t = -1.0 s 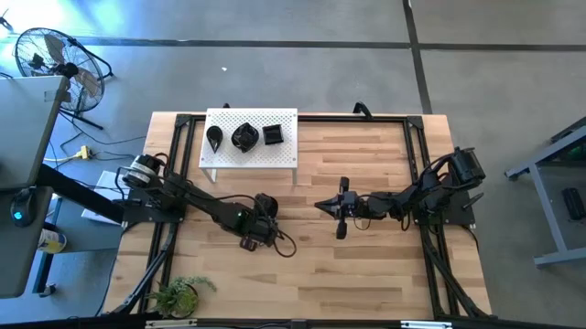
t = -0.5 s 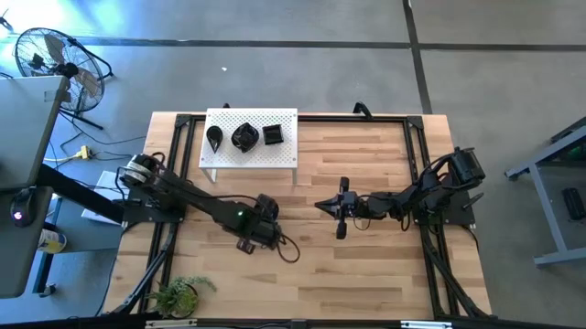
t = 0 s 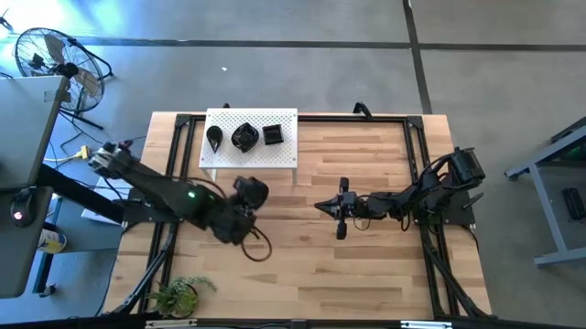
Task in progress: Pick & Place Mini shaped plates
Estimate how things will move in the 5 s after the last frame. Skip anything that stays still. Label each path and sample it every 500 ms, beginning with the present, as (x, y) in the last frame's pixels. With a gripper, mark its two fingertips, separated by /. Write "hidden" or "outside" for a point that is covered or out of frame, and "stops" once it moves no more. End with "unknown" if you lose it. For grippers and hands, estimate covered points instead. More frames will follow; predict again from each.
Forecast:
small black round plate: (254, 192) (244, 158) (244, 138) stops
robot's left gripper: (253, 208)/(253, 208) (241, 172)/(241, 172) (238, 151)/(238, 151) (240, 144)/(240, 144) (241, 142)/(241, 143) (242, 141)/(242, 142) (242, 139)/(241, 144) (238, 134)/(237, 145) (255, 154)/(255, 155) (261, 175)/(261, 175) (250, 177)/(250, 177)
robot's right gripper: (315, 206)/(315, 206) (315, 206)/(315, 206) (315, 205)/(315, 205) (315, 204)/(315, 204) (315, 204)/(315, 204) (315, 204)/(315, 204) (315, 204)/(315, 204) (315, 204)/(315, 204) (315, 204)/(315, 204) (322, 199)/(322, 199) (344, 178)/(344, 178)

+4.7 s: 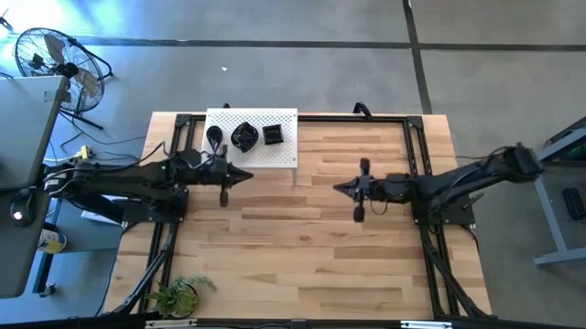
robot's left gripper: (254, 176)/(254, 176) (249, 178)/(249, 178) (237, 175)/(237, 175) (229, 173)/(229, 173) (232, 174)/(232, 174) (233, 181)/(233, 181) stops
robot's right gripper: (332, 188)/(332, 188) (350, 180)/(350, 180) (359, 169)/(359, 169) (362, 166)/(362, 166) (368, 154)/(368, 154) (372, 158)/(372, 158) (375, 151)/(375, 151) stops

